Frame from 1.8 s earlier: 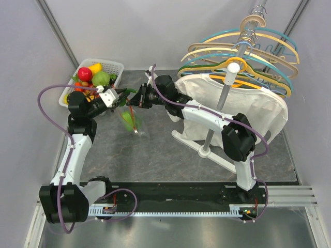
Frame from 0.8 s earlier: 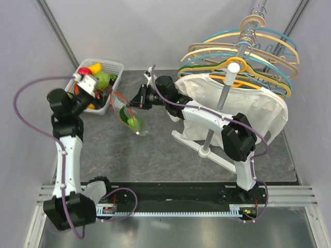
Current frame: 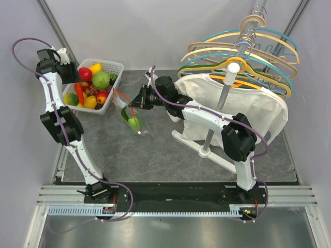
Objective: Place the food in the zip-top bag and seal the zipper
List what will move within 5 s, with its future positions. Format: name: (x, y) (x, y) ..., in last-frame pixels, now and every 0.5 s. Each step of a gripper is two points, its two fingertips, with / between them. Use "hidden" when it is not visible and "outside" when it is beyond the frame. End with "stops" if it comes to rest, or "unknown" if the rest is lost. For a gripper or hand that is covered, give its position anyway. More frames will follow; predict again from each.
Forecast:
clear zip-top bag with orange zipper: (130, 115) (130, 115) (130, 115) (129, 117) (128, 120) (129, 124) (130, 122) (126, 123) stops
dark green cucumber: (125, 115) (125, 115) (125, 116) (125, 118) (124, 122) (122, 123) (125, 124) (129, 127) (129, 126) (130, 127) (129, 125)
light green vegetable: (134, 123) (134, 123) (134, 123) (134, 125) (134, 128) (132, 131) (136, 131) (135, 135) (136, 133) (136, 135) (137, 132)
orange carrot with green leaves: (79, 89) (79, 90) (79, 87) (88, 81) (108, 81) (123, 95) (122, 104) (121, 122) (123, 123) (126, 125) (129, 127)
robot's left gripper: (72, 81)/(81, 80) (74, 89)/(83, 87) (79, 89)/(84, 88) (79, 62)/(84, 62) (112, 86)/(115, 91) (123, 96)/(126, 102) (117, 96)/(123, 105) (106, 91)/(118, 106) (104, 91)/(112, 105) (120, 114)/(124, 123) (100, 90)/(111, 101)
robot's right gripper: (130, 105)/(130, 105) (130, 106)/(130, 106) (130, 106)/(130, 106) (130, 109)/(130, 109) (128, 112)/(128, 112) (124, 111)/(124, 111) (124, 109)/(124, 109) (125, 110)/(125, 110) (125, 112)/(125, 112) (127, 113)/(127, 113) (126, 114)/(126, 114)

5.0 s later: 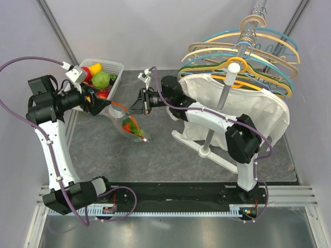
clear zip-top bag with orange zipper: (127, 123) (132, 130) (136, 138) (135, 139) (132, 136) (129, 133) (128, 133) (128, 134) (129, 134) (133, 135) (136, 137)
dark green cucumber: (129, 125) (131, 131) (135, 138) (136, 141) (135, 142) (134, 142) (134, 142) (135, 143) (136, 143) (141, 143) (145, 144)
light green vegetable: (137, 132) (141, 137) (146, 143) (146, 144) (143, 144) (141, 142) (141, 140) (142, 141) (143, 141) (147, 141) (152, 143)
orange carrot with green leaves: (129, 127) (133, 134) (135, 141) (134, 143) (131, 141) (129, 140) (129, 140) (130, 141) (130, 141) (133, 142) (136, 143)
robot's left gripper: (99, 90)/(111, 101) (111, 107)/(118, 122) (110, 106)/(117, 125) (124, 115)/(127, 131) (123, 130)/(123, 130) (116, 119)/(116, 119) (116, 118)/(116, 118) (118, 122)/(118, 122) (118, 122)/(118, 122) (115, 100)/(121, 115) (147, 119)/(147, 133)
robot's right gripper: (126, 114)/(126, 114) (130, 121)/(130, 121) (138, 129)/(138, 129) (132, 128)/(132, 128) (130, 133)/(132, 126) (137, 136)/(139, 121) (149, 138)/(154, 124) (149, 134)/(152, 124) (151, 130)/(151, 129) (150, 125)/(150, 125) (150, 131)/(150, 131)

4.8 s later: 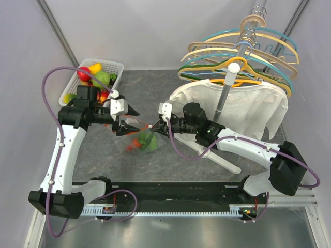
clear zip-top bag with orange zipper: (136, 136) (137, 138) (139, 140) (143, 140) (145, 141) (146, 141) (146, 142) (145, 142) (141, 100) (141, 126) (141, 136)
dark green cucumber: (145, 143) (144, 144) (142, 146) (142, 148) (145, 149) (146, 150) (146, 150) (146, 150) (146, 108) (143, 119) (142, 128)
light green vegetable: (152, 143) (152, 143) (152, 144) (155, 146) (160, 146) (161, 148) (162, 147) (160, 146) (158, 103) (155, 121) (154, 131)
orange carrot with green leaves: (136, 143) (136, 144) (134, 145) (136, 144) (139, 145) (141, 145) (141, 146) (140, 145) (139, 105) (137, 121) (137, 130)
robot's left gripper: (139, 115)/(140, 129) (153, 125)/(152, 133) (149, 129)/(149, 129) (128, 125)/(128, 125) (116, 127)/(116, 127) (107, 116)/(110, 124) (138, 121)/(138, 138) (140, 131)/(140, 131) (136, 86)/(136, 86) (142, 140)/(142, 140) (141, 143)/(141, 158)
robot's right gripper: (150, 129)/(150, 129) (150, 131)/(150, 131) (153, 131)/(153, 131) (159, 132)/(159, 132) (163, 133)/(163, 133) (165, 133)/(165, 133) (164, 134)/(164, 134) (164, 135)/(164, 134) (162, 143)/(165, 124) (163, 144)/(167, 125) (165, 149)/(168, 130)

